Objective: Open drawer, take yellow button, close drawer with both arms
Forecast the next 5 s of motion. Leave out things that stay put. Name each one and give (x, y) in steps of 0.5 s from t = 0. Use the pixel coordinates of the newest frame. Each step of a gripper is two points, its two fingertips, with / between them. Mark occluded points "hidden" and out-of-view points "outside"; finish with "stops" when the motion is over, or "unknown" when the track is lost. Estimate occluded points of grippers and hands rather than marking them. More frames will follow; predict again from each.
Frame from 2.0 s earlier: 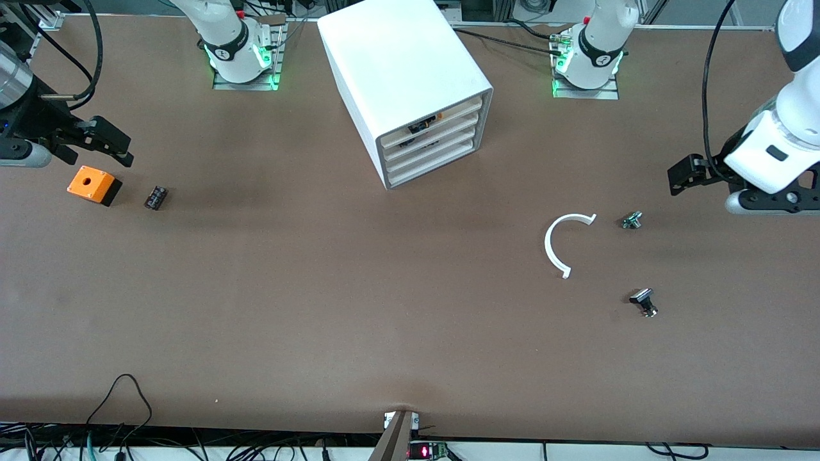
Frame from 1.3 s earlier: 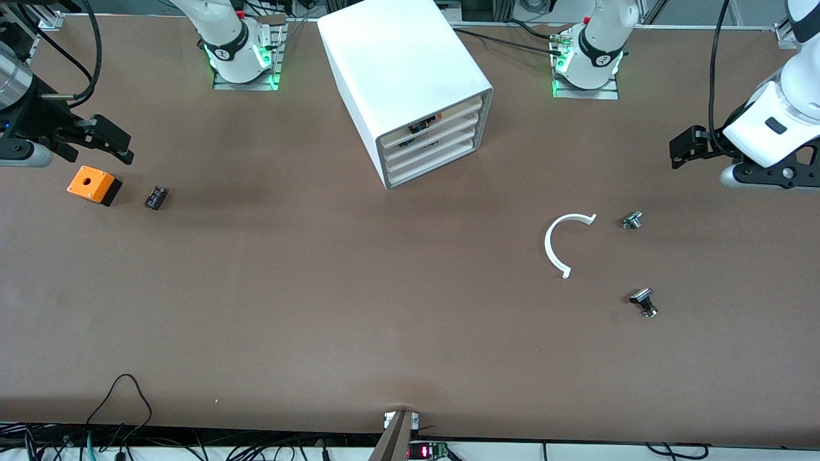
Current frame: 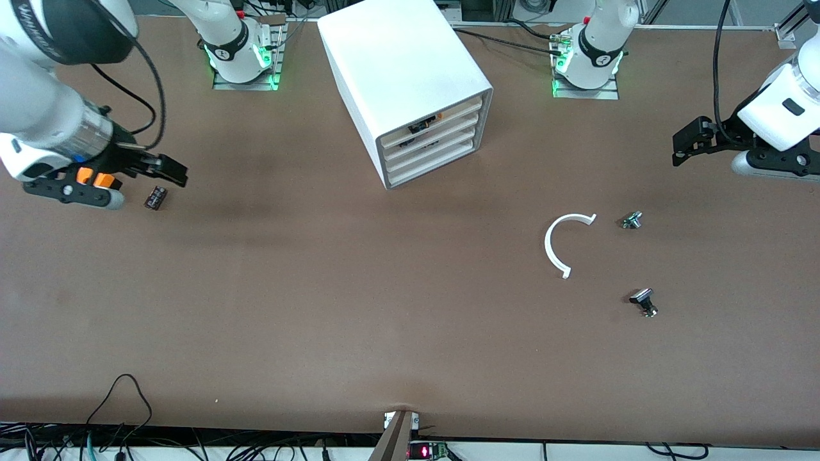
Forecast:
white drawer: (416, 97) (416, 97) (416, 97) (416, 97) (416, 97) (416, 97) (416, 97) (418, 99) (427, 115) (440, 136) (443, 141)
yellow button with black body: (424, 123) (424, 123) (424, 123) (424, 123) (424, 123) (424, 123) (424, 123) (426, 124) (438, 138) (453, 161) (453, 166)
robot's left gripper: (675, 162)/(729, 167) (674, 162)/(729, 167) (671, 158)/(724, 164) (574, 140)/(611, 158) (503, 130)/(519, 155) (462, 128)/(467, 145) (448, 114)/(450, 129) (448, 111)/(448, 115) (462, 128)/(462, 131) (477, 159)/(477, 163) (494, 165)/(499, 183)
robot's right gripper: (136, 173)/(181, 182) (181, 182)/(223, 197) (221, 180)/(262, 194) (254, 176)/(294, 192) (288, 177)/(326, 195) (324, 186)/(361, 205) (345, 192)/(381, 214) (366, 187)/(400, 211) (380, 183)/(411, 210) (427, 175)/(452, 205) (445, 162)/(468, 191)

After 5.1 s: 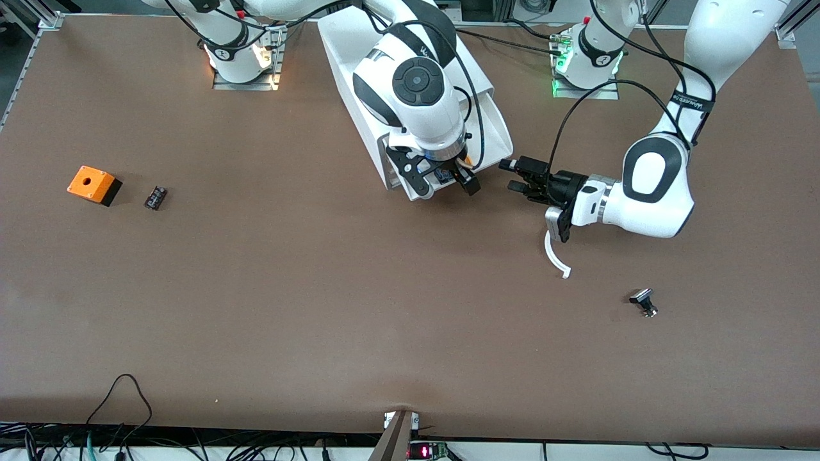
white drawer: (443, 142) (443, 142) (443, 142) (443, 142) (443, 142) (443, 142) (443, 142) (434, 127) (422, 107) (416, 97) (416, 97)
yellow button with black body: (454, 168) (454, 168) (453, 168) (439, 173) (411, 187) (343, 215) (258, 250) (215, 258) (187, 256) (174, 254) (176, 254)
robot's left gripper: (500, 164)/(507, 184) (522, 164)/(540, 181) (561, 162)/(590, 172) (570, 166)/(604, 170) (573, 161)/(607, 164) (561, 161)/(597, 158) (502, 188)/(540, 176) (456, 194)/(491, 182) (426, 158)/(461, 149) (417, 142)/(452, 134) (474, 187)/(512, 177)
robot's right gripper: (445, 159)/(469, 188) (446, 150)/(467, 177) (450, 157)/(462, 172) (446, 159)/(454, 169) (416, 178)/(425, 189) (342, 206)/(356, 212) (247, 241)/(262, 244) (204, 255)/(218, 256) (165, 250)/(177, 251) (162, 249)/(186, 249) (150, 254)/(188, 252)

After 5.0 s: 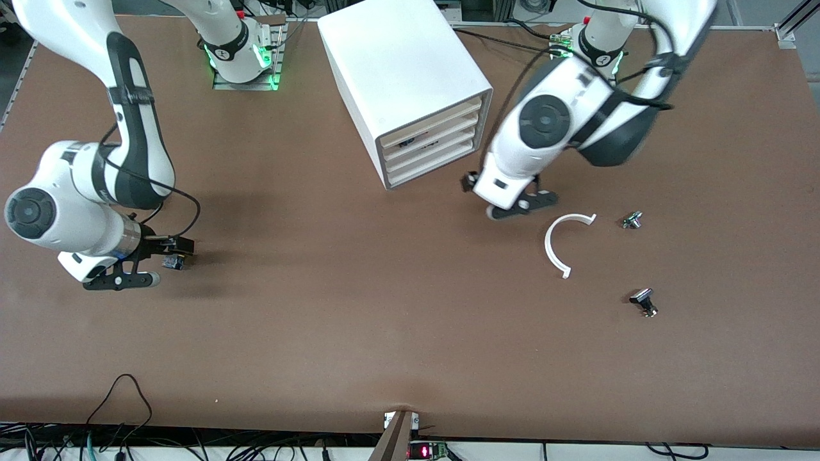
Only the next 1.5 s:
robot's left gripper: (475, 187)/(514, 178) (581, 215)/(628, 215) (677, 184)/(730, 190) (683, 176)/(735, 183)
robot's right gripper: (150, 253)/(188, 252) (135, 250)/(179, 244) (125, 233)/(172, 230) (102, 186)/(152, 187)

